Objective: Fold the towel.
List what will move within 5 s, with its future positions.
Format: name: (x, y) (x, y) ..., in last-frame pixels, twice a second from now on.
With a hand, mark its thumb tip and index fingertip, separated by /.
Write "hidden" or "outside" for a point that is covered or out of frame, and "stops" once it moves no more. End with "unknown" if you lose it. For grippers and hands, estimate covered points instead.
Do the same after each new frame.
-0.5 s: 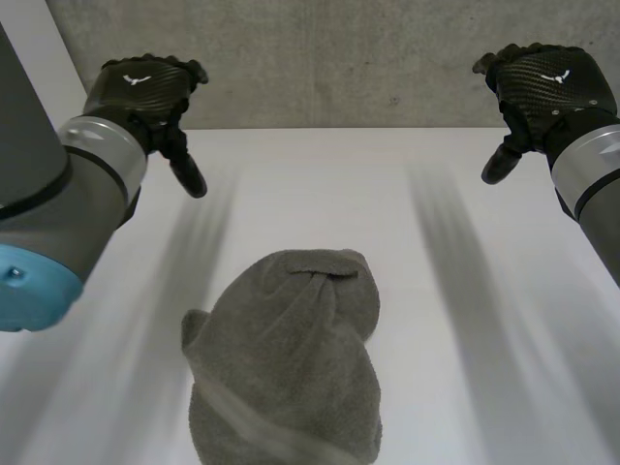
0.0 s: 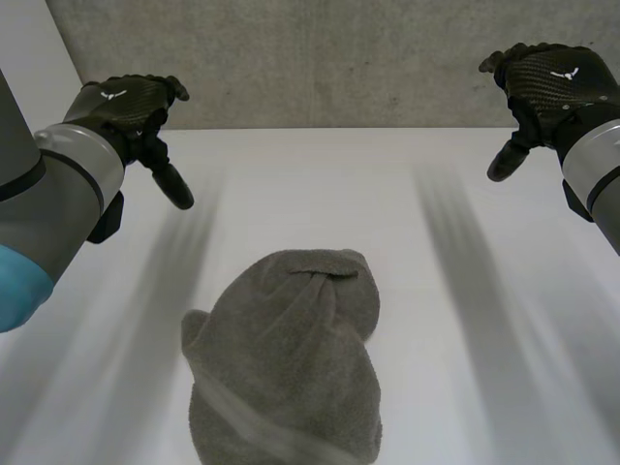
gray towel: (286, 362) (296, 351) (306, 339) (317, 327) (310, 218) (315, 242) (322, 287) (317, 287) (312, 287) (317, 288) (322, 288)
left hand: (186, 203)/(185, 98) (207, 221)/(212, 136) (229, 238)/(239, 175) (250, 256)/(266, 213) (230, 240)/(250, 193) (209, 276)/(238, 216) (191, 319)/(228, 248) (188, 340)/(226, 279) (185, 361)/(224, 310) (179, 366)/(214, 321) (173, 370)/(204, 331)
right hand: (494, 176)/(482, 69) (469, 200)/(453, 117) (444, 223)/(424, 164) (418, 246)/(394, 212) (418, 244)/(387, 205) (433, 251)/(392, 193) (448, 261)/(401, 189) (457, 273)/(416, 222) (465, 285)/(430, 255) (467, 272)/(428, 230) (469, 259)/(427, 205)

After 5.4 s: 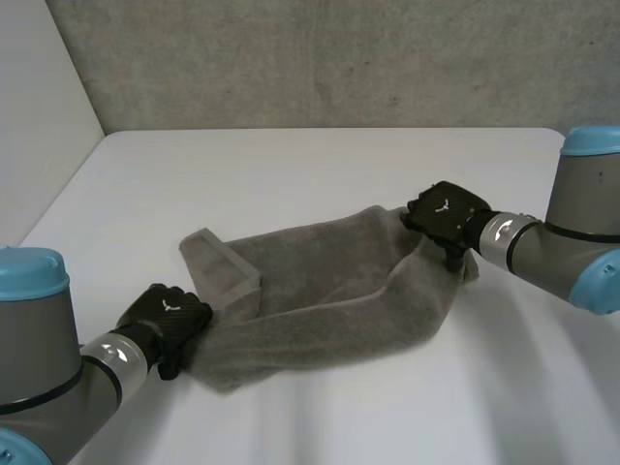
gray towel: (323, 289) (337, 272) (345, 281) (346, 278) (336, 210) (331, 215) (323, 228) (315, 236) (307, 242) (324, 264) (336, 262)
left hand: (171, 375)/(201, 335) (161, 295)/(185, 259) (163, 339)/(189, 296) (161, 329)/(186, 286) (119, 240)/(139, 195) (138, 189)/(155, 158) (148, 224)/(167, 194) (152, 276)/(172, 242) (148, 317)/(171, 277) (138, 307)/(159, 262) (196, 253)/(211, 225)
right hand: (453, 268)/(407, 223) (463, 201)/(436, 175) (466, 263)/(421, 205) (477, 254)/(441, 219) (524, 170)/(497, 144) (484, 152)/(461, 127) (482, 192)/(460, 168) (495, 243)/(475, 217) (525, 272)/(506, 244) (569, 261)/(541, 229) (511, 228)/(490, 204)

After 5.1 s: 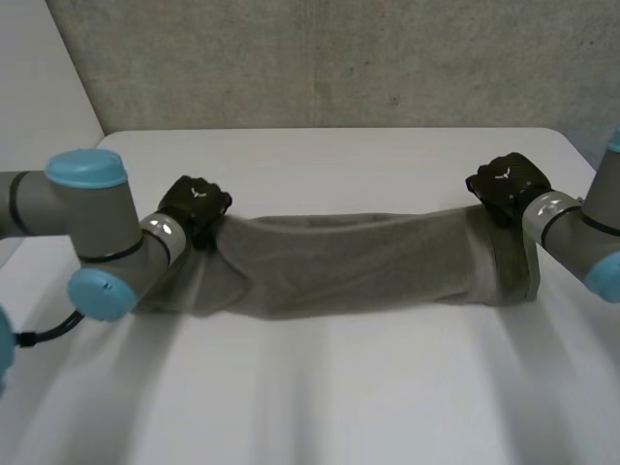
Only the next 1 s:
left hand: (208, 242)/(222, 218) (217, 228)/(231, 202) (163, 228)/(184, 147)
right hand: (499, 221)/(480, 199) (479, 206)/(461, 177) (510, 224)/(481, 150)

